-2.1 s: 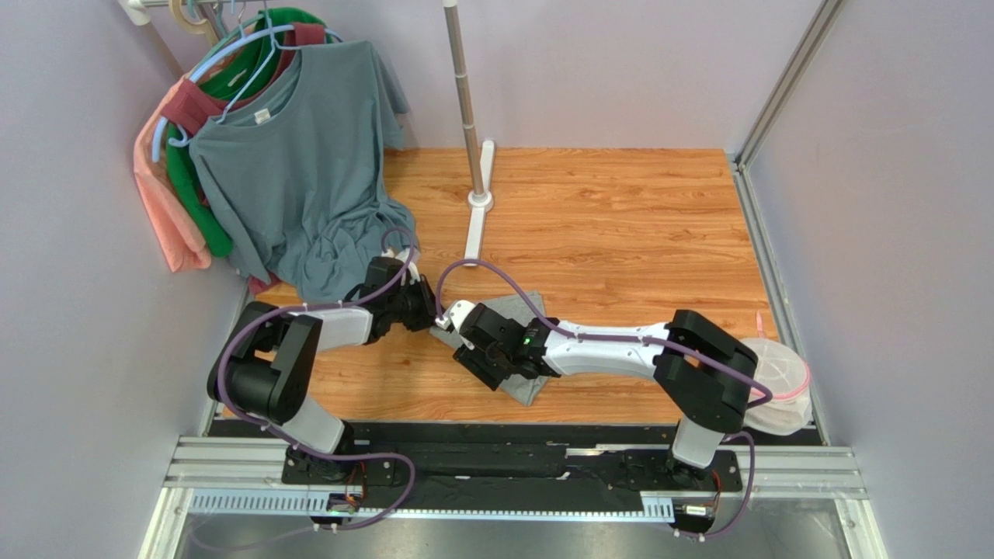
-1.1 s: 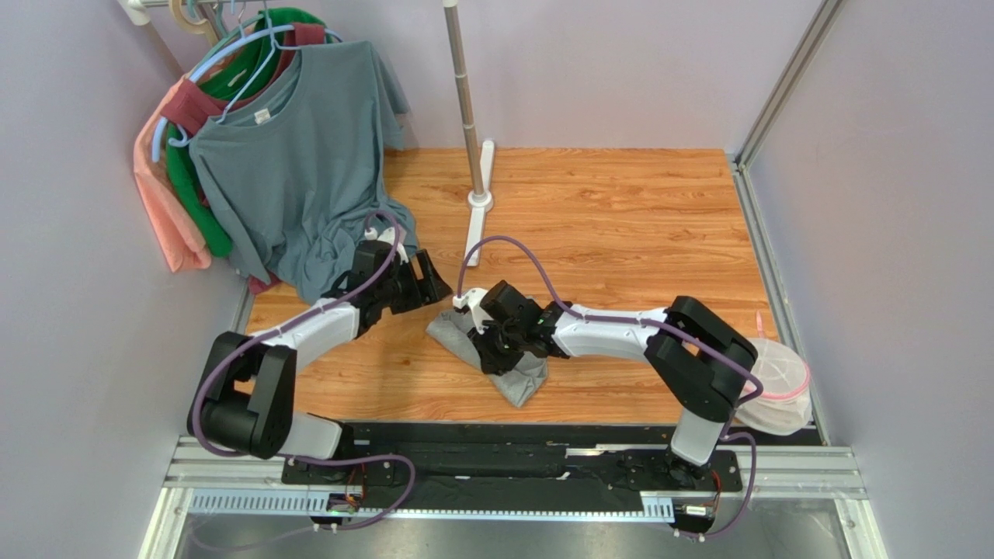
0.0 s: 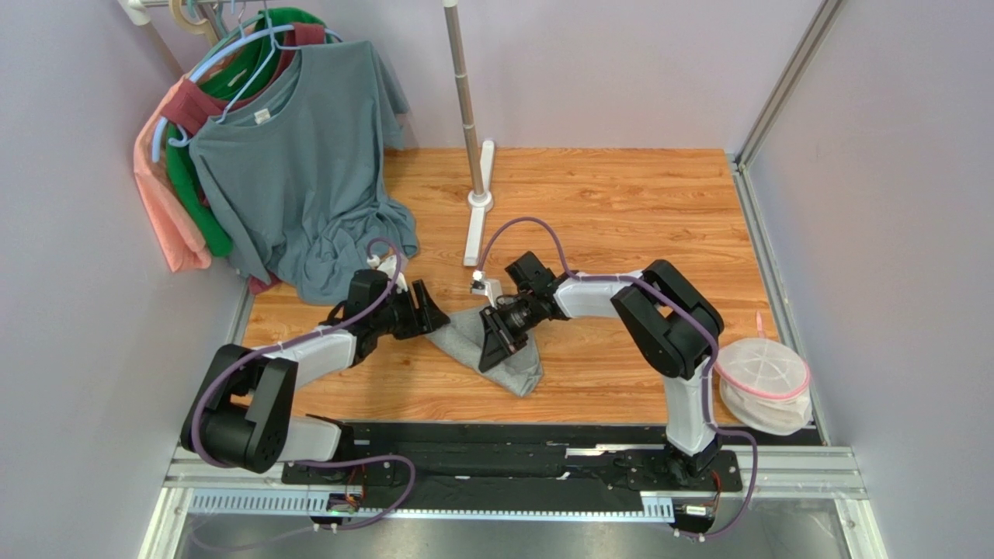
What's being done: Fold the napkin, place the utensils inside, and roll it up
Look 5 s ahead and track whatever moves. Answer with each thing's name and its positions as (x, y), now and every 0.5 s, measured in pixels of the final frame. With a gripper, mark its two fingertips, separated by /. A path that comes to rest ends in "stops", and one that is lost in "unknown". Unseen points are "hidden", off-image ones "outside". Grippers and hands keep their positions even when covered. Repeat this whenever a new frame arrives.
robot's left gripper: (429, 323)/(448, 319) (443, 322)/(443, 322) (443, 321)/(443, 321) (443, 321)/(443, 321) (435, 318)/(446, 316) (417, 300)/(440, 295) (431, 305)/(453, 299) (443, 305)/(454, 302) (455, 301)/(455, 301) stops
robot's right gripper: (482, 369)/(484, 368) (487, 366)/(498, 360) (511, 366)/(533, 346) (507, 384)/(523, 363) (505, 382)/(509, 378) (498, 381)/(501, 378) (494, 381)/(497, 379) (494, 381)/(497, 379) (507, 373)/(524, 362) (480, 336)/(499, 318) (474, 345)/(490, 327)

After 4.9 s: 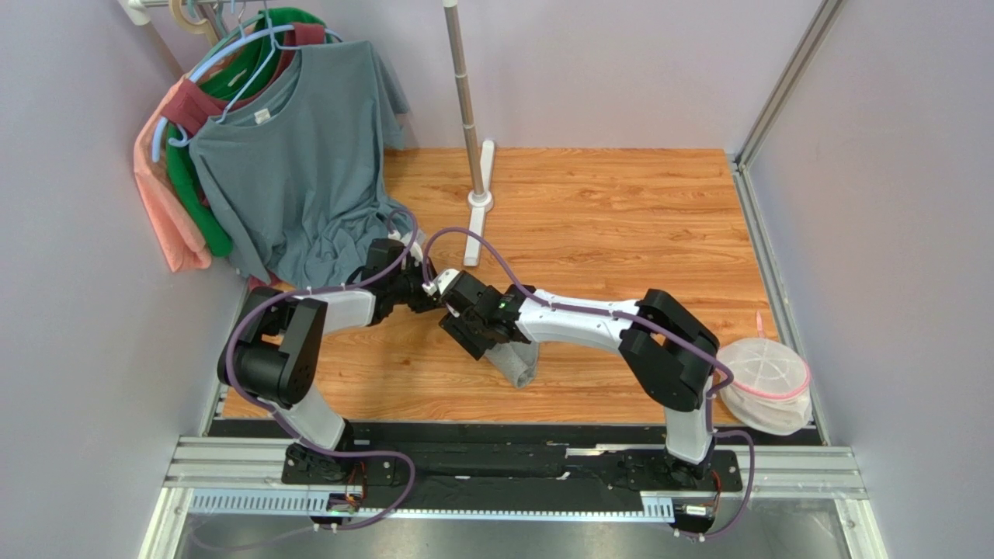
robot's left gripper: (457, 300)/(457, 300) (457, 298)/(457, 298) (436, 286)/(456, 280) (430, 302)/(451, 296) (442, 311)/(446, 310) (447, 310)/(447, 310) (448, 311)/(448, 311) (448, 310)/(448, 310) (438, 311)/(453, 306) (418, 308)/(441, 301) (424, 317)/(446, 309)
robot's right gripper: (474, 345)/(490, 326) (479, 340)/(493, 326) (485, 333)/(490, 330) (473, 342)/(476, 340) (472, 343)/(475, 341) (482, 344)/(496, 337) (470, 343)/(485, 326) (481, 359)/(495, 341) (487, 353)/(491, 348) (484, 352)/(488, 349) (481, 355)/(484, 353)

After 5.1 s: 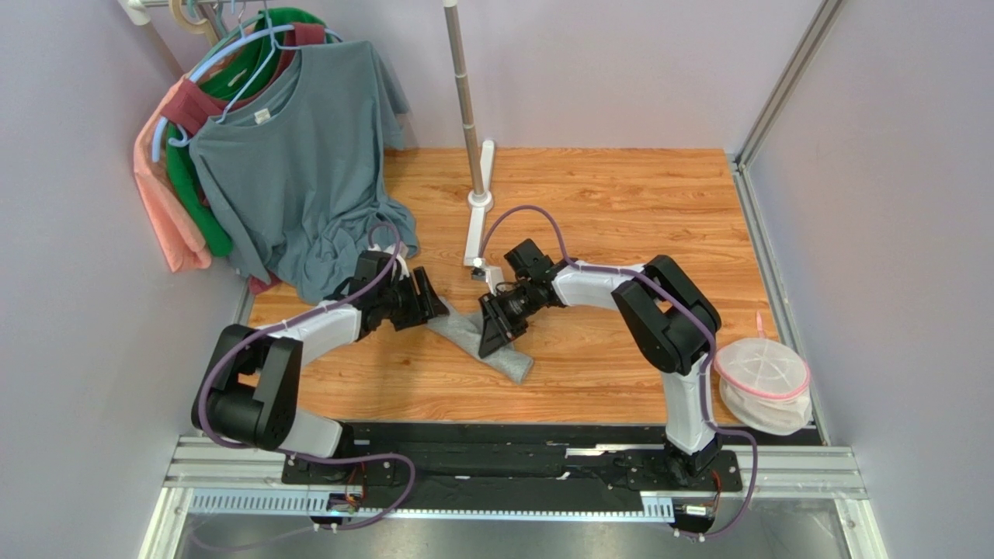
robot's left gripper: (428, 318)/(448, 311) (443, 314)/(443, 314) (444, 314)/(444, 314) (445, 314)/(445, 314) (445, 314)/(445, 314) (445, 314)/(445, 314) (445, 314)/(445, 314) (418, 306)/(446, 297) (420, 324)/(447, 314) (432, 327)/(454, 318) (447, 322)/(447, 322)
robot's right gripper: (481, 355)/(484, 354) (482, 353)/(494, 347) (464, 344)/(479, 326) (473, 351)/(486, 332) (468, 354)/(481, 334) (465, 357)/(477, 337) (475, 351)/(482, 340) (477, 346)/(479, 344) (475, 357)/(477, 356) stops

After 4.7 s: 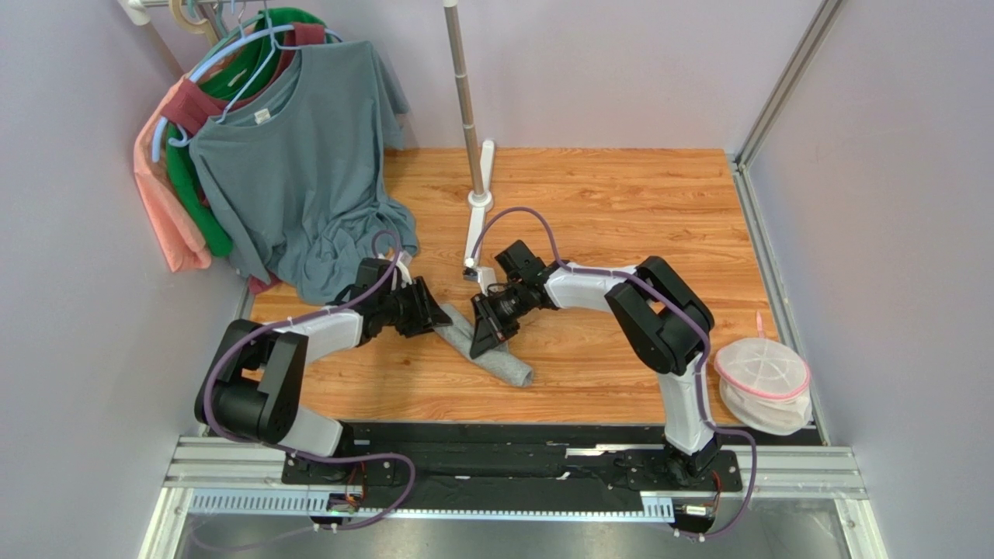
robot's right gripper: (472, 354)/(474, 354) (474, 338)/(488, 329) (459, 356)/(475, 336) (468, 362)/(481, 342) (475, 352)/(480, 346) (477, 356)/(481, 353) (471, 357)/(474, 355) (470, 353)/(476, 351) (465, 331)/(481, 317) (463, 356)/(477, 335) (469, 360)/(481, 341)

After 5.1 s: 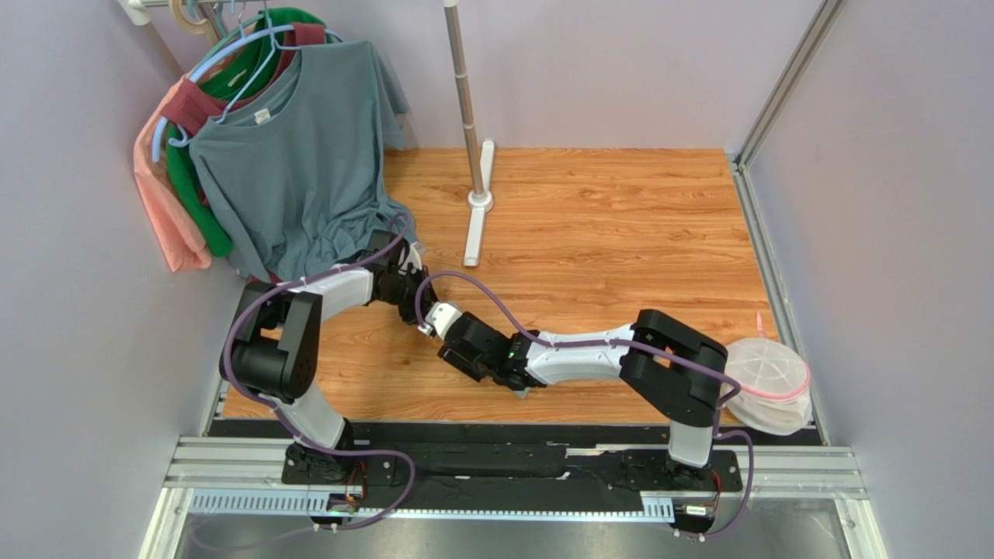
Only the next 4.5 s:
grey cloth napkin: (481, 349) (484, 346) (495, 343) (499, 340) (539, 318) (586, 283) (599, 255) stops
robot's left gripper: (451, 322)/(451, 322) (437, 320)/(459, 309) (418, 304)/(440, 291) (430, 312)/(451, 300) (434, 300)/(454, 288) (434, 288)/(454, 277) (428, 283)/(447, 272) (421, 283)/(443, 271) (375, 264)/(405, 252) (319, 263)/(362, 260)
robot's right gripper: (470, 358)/(482, 340) (476, 348)/(482, 341) (482, 344)/(489, 339) (486, 339)/(492, 336) (529, 312)/(536, 311) (579, 276)/(586, 276) (596, 246)/(603, 248) (588, 243)/(607, 248) (593, 205)/(626, 209) (638, 247)/(679, 252)

